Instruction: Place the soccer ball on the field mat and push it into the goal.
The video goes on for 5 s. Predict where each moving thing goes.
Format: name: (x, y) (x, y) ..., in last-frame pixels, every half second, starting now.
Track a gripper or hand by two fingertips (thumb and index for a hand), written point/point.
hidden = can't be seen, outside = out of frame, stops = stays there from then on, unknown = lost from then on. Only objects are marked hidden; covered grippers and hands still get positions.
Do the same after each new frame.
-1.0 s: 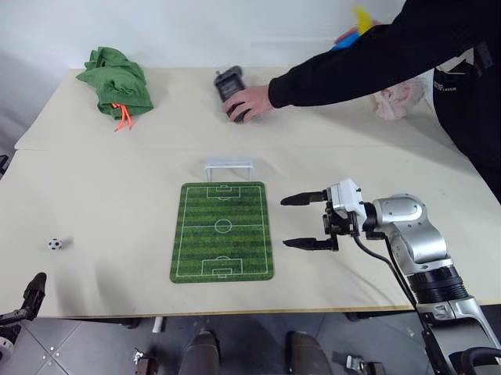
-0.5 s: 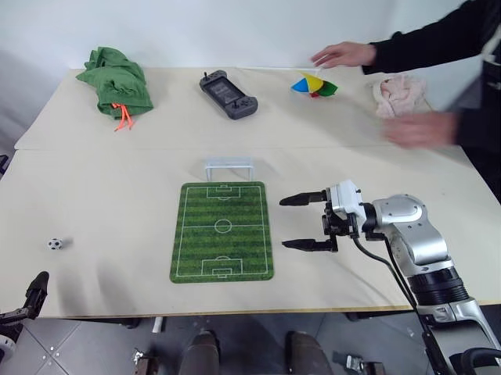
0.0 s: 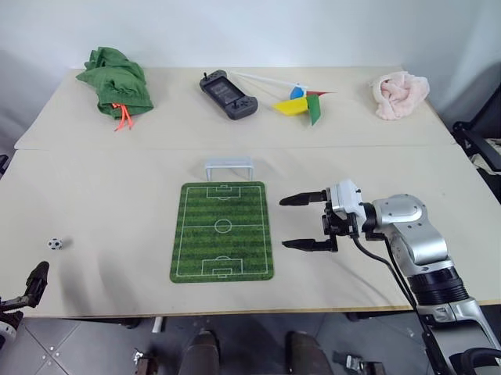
small black and white soccer ball: (55, 245) (55, 245) (55, 245) (57, 244) (63, 243) (106, 238) (152, 243) (198, 248) (224, 254) (226, 260) (225, 261)
left gripper: (45, 262)/(0, 270) (60, 245)/(12, 254) (75, 238)/(30, 245) (80, 237)/(42, 242) (80, 237)/(56, 240) (120, 236)/(106, 233) (163, 247)/(156, 238) (205, 258)/(205, 243) (230, 265)/(232, 250) (232, 271)/(235, 256) (231, 273)/(233, 257)
right gripper: (279, 203)/(282, 243) (279, 202)/(282, 242) (280, 202)/(282, 242) (280, 202)/(282, 242) (283, 203)/(284, 243) (291, 207)/(292, 247) (296, 216)/(298, 258) (302, 224)/(303, 268) (300, 225)/(301, 269) (299, 222)/(298, 266) (297, 218)/(296, 262)
hand on the left: outside (476, 163)/(478, 170) (481, 171)/(485, 181) (485, 171)/(487, 182) outside outside outside outside outside outside outside

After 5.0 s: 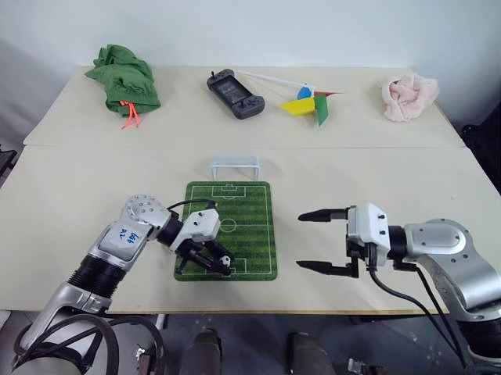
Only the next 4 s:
small black and white soccer ball: (225, 261) (219, 272) (225, 261) (226, 256) hidden (226, 256) (227, 236) (228, 190) (228, 166)
left gripper: (231, 273)/(233, 257) (227, 287)/(237, 252) (229, 285)/(239, 250) (232, 272)/(238, 234) (232, 263)/(233, 256) (227, 291)/(229, 284) (233, 258)/(233, 252) (238, 230)/(237, 224) (236, 247)/(235, 241)
right gripper: (297, 218)/(296, 262) (297, 217)/(296, 262) (297, 216)/(295, 260) (297, 216)/(294, 259) (295, 218)/(294, 262) (294, 227)/(295, 273) (294, 227)/(295, 272) (295, 213)/(292, 257) (297, 194)/(289, 234)

